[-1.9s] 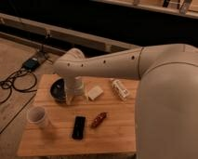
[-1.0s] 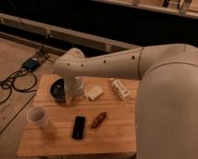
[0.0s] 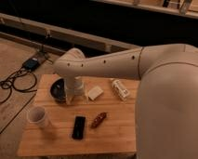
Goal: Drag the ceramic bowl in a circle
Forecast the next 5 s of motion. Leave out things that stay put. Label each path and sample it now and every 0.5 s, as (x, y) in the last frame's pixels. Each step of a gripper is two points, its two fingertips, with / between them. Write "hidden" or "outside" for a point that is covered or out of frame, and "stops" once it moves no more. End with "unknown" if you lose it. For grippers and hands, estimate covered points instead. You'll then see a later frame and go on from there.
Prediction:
black ceramic bowl: (64, 90) (64, 90) (64, 90) (64, 90) (63, 90) (63, 90) (65, 94) (70, 101) (80, 100) (88, 98) (84, 93)
robot's right gripper: (69, 105)/(89, 103) (72, 104)/(91, 102) (72, 99)/(89, 99) (73, 97)/(89, 96) (69, 95)/(84, 94) (73, 95)/(81, 95) (78, 95)/(80, 95) (84, 101)/(85, 100) (95, 104)/(96, 104) (103, 100)/(104, 100) (98, 95)/(99, 95)

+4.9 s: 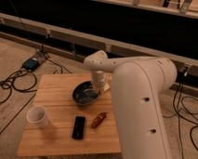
black ceramic bowl: (86, 93) (73, 95) (68, 102) (73, 106) (83, 103) (85, 97) (79, 92) (71, 94) (73, 97) (76, 99) (78, 101)
robot's right gripper: (100, 96)/(101, 96) (87, 95)/(88, 95) (79, 101)/(81, 101) (87, 107)/(89, 106) (99, 105)/(100, 105) (102, 99)/(103, 99) (93, 93)/(94, 93) (82, 94)/(84, 94) (81, 100)/(82, 100) (90, 103)/(91, 103) (90, 103)/(97, 102)

